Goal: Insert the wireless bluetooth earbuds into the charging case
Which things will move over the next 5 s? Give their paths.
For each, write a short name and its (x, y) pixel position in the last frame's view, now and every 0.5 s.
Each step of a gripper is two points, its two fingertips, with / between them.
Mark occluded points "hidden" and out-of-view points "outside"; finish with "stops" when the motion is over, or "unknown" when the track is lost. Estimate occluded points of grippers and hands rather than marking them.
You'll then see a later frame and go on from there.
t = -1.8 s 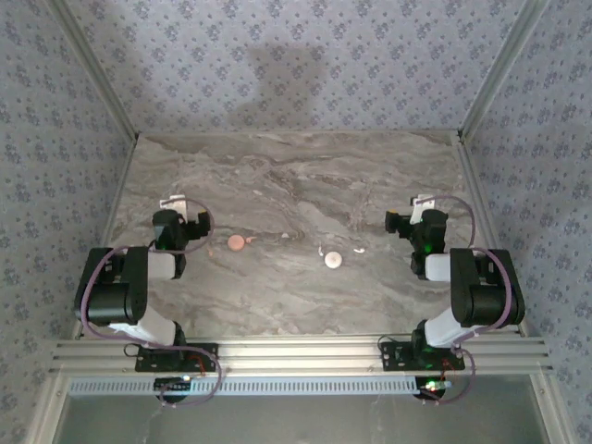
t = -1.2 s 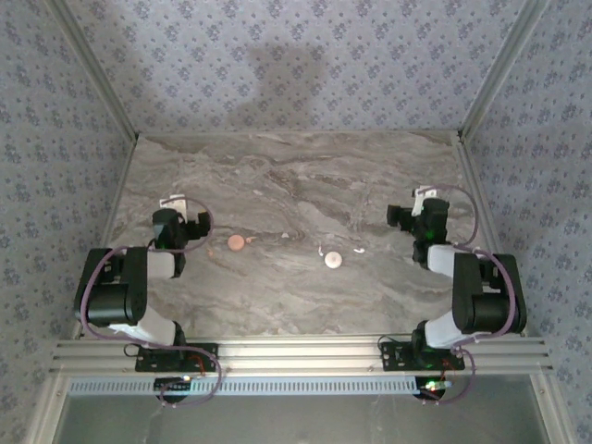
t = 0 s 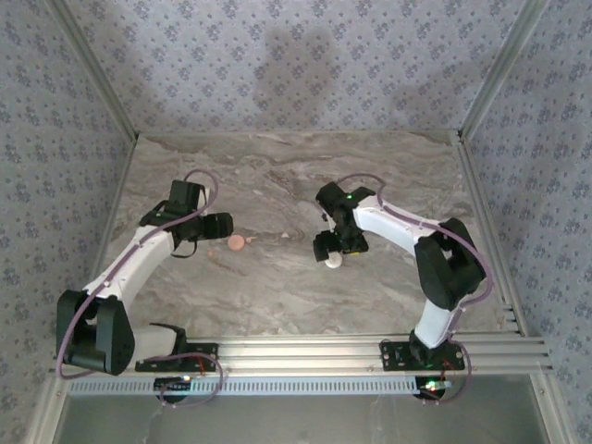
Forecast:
white round charging case: (333, 260) (333, 260) (333, 260) hidden hidden (305, 204) (301, 205) (297, 206) (289, 203) (293, 203) (301, 208)
robot's left gripper: (203, 228)/(227, 225) (203, 230)/(227, 227) (203, 231)/(227, 228) (234, 215)/(253, 220) (277, 216)/(289, 232) (287, 208)/(299, 224) (290, 206)/(301, 218) (294, 210)/(299, 215) (286, 207)/(289, 212) (291, 206)/(292, 211) (298, 210)/(299, 216)
robot's right gripper: (324, 258)/(351, 253) (325, 266)/(348, 260) (327, 263)/(342, 260) (328, 229)/(342, 231) (311, 208)/(321, 212) (298, 209)/(306, 212) (292, 212)/(301, 215) (291, 211)/(299, 214) (314, 207)/(329, 200) (327, 213)/(333, 195) (321, 218)/(322, 199)

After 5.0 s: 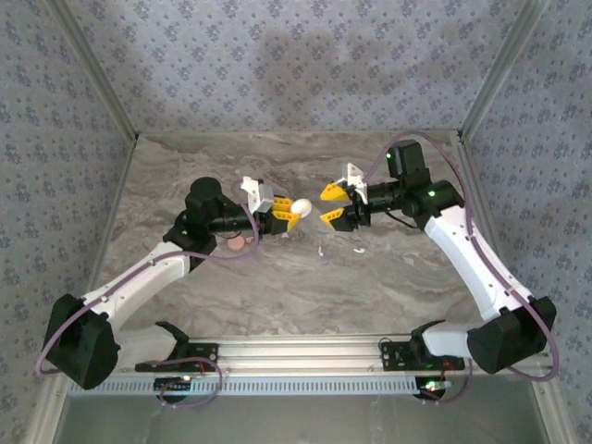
white round charging case: (301, 208) (302, 212) (309, 219) (314, 224) (309, 225) (305, 226) (302, 225) (302, 222) (299, 220) (287, 218) (282, 214)
robot's left gripper: (298, 210)/(299, 215) (299, 214)/(299, 219) (298, 208)/(300, 225) (288, 212)/(292, 231) (294, 221)/(296, 239) (297, 225)/(299, 238) (299, 228)/(300, 235) (299, 228)/(299, 234) (295, 223)/(296, 229) (283, 224)/(285, 228) (281, 219)/(283, 223)
robot's right gripper: (321, 218)/(322, 199) (307, 221)/(305, 207) (309, 221)/(308, 216) (320, 228)/(320, 223) (312, 234)/(311, 228) (306, 231)/(305, 226) (306, 233)/(305, 223) (309, 222)/(311, 207) (316, 211)/(321, 197) (335, 218)/(348, 217) (355, 252)/(368, 258)

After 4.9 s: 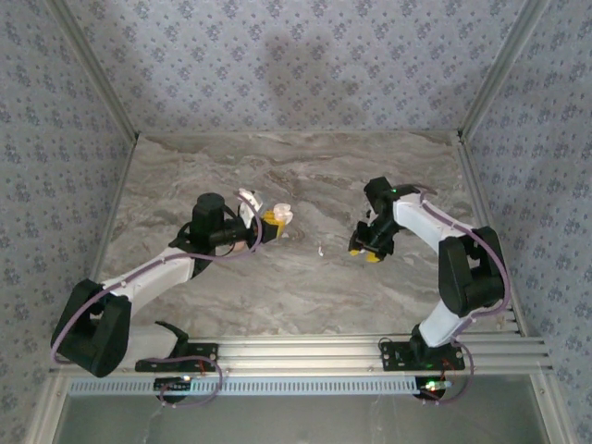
white round charging case: (282, 215) (280, 213) (278, 212) (276, 210) (275, 211) (275, 212) (275, 212) (279, 214) (297, 219) (307, 215) (307, 212)
white earbud: (359, 251) (357, 248) (355, 246) (355, 246) (355, 246) (356, 246) (356, 246) (356, 242) (348, 225) hidden hidden
robot's left gripper: (281, 220)/(283, 223) (278, 219)/(281, 222) (276, 217)/(279, 221) (274, 216)/(277, 219) (274, 218)/(277, 221) (274, 218)/(276, 221) (274, 218)/(276, 221) (275, 217)/(278, 221) (295, 224)/(298, 228) (306, 218)/(308, 222) (306, 217)/(309, 221)
robot's right gripper: (354, 254)/(367, 259) (355, 250)/(367, 256) (350, 237)/(360, 243) (355, 230)/(366, 232) (351, 241)/(362, 241) (352, 244)/(361, 245) (352, 244)/(359, 244) (353, 242)/(359, 242) (348, 206)/(353, 206) (327, 196)/(333, 196) (313, 200)/(318, 200)

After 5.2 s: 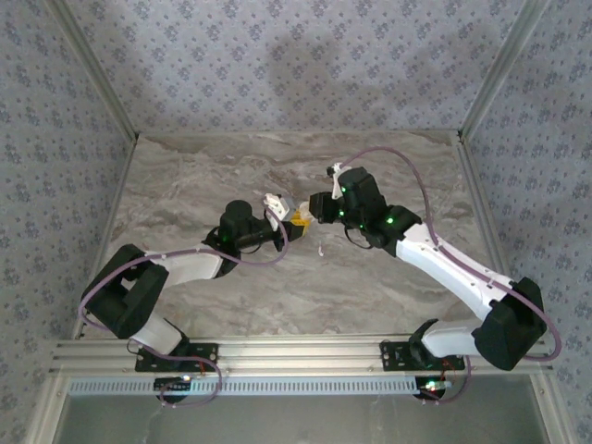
white round charging case: (307, 212) (306, 210) (305, 209) (305, 207) (305, 205) (304, 206) (304, 206) (304, 206) (303, 205) (283, 203) (267, 205)
white earbud: hidden hidden hidden hidden (308, 204) (308, 207) hidden hidden (306, 207) (288, 205) (271, 205)
robot's left gripper: (306, 217)/(309, 221) (306, 215)/(309, 219) (306, 215)/(308, 219) (305, 212)/(308, 216) (305, 211)/(307, 215) (304, 212)/(307, 216) (304, 212)/(307, 216) (304, 212)/(307, 216) (302, 211)/(305, 215) (283, 206)/(286, 210) (264, 212)/(268, 215)
robot's right gripper: (312, 201)/(317, 201) (310, 205)/(316, 204) (308, 206)/(315, 205) (306, 204)/(319, 202) (313, 196)/(322, 196) (305, 198)/(312, 198) (305, 201)/(312, 200) (307, 205)/(312, 204) (308, 198)/(320, 198) (320, 215)/(333, 217) (307, 237)/(319, 236)

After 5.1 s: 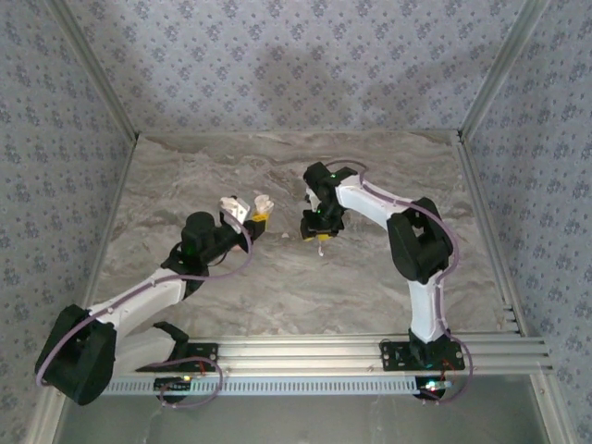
robot's right gripper: (308, 239)/(320, 238) (313, 247)/(323, 246) (307, 249)/(316, 249) (305, 260)/(313, 258) (314, 252)/(326, 252) (316, 257)/(328, 260) (309, 251)/(319, 254) (313, 252)/(323, 255) (313, 255)/(322, 257) (308, 252)/(317, 254) (312, 251)/(321, 253)

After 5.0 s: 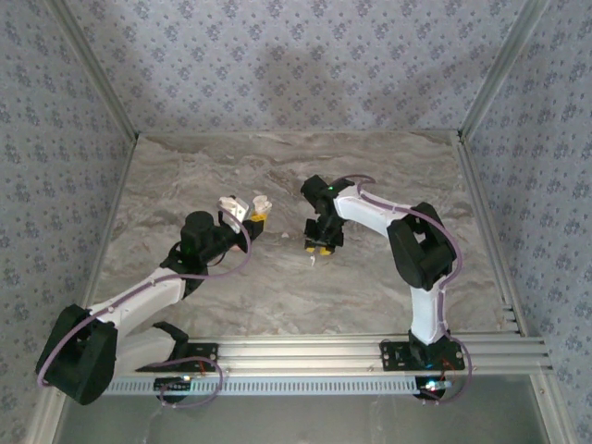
white round charging case: (262, 206) (262, 206) (262, 206) (262, 206) (266, 209) (298, 201) (302, 196) (302, 197) (302, 196) (302, 198) (296, 212)
white earbud: (266, 206) (266, 206) (266, 206) (266, 206) (271, 210) (303, 203) (307, 199) hidden hidden hidden (300, 217)
white earbud: (313, 260) (313, 260) (313, 260) (311, 260) (313, 245) (319, 207) hidden hidden hidden hidden (323, 211)
robot's left gripper: (261, 212)/(264, 215) (261, 212)/(264, 215) (261, 212)/(264, 215) (261, 212)/(264, 215) (265, 215)/(269, 218) (296, 206)/(299, 210) (301, 201)/(304, 205) (303, 202)/(305, 206) (302, 202)/(305, 206) (301, 202)/(304, 206) (293, 217)/(296, 221)
robot's right gripper: (312, 251)/(321, 253) (311, 254)/(320, 256) (309, 256)/(316, 258) (309, 256)/(314, 257) (310, 240)/(315, 241) (321, 196)/(326, 197) (311, 190)/(316, 190) (303, 193)/(308, 192) (302, 197)/(308, 196) (304, 192)/(310, 190) (322, 202)/(327, 202)

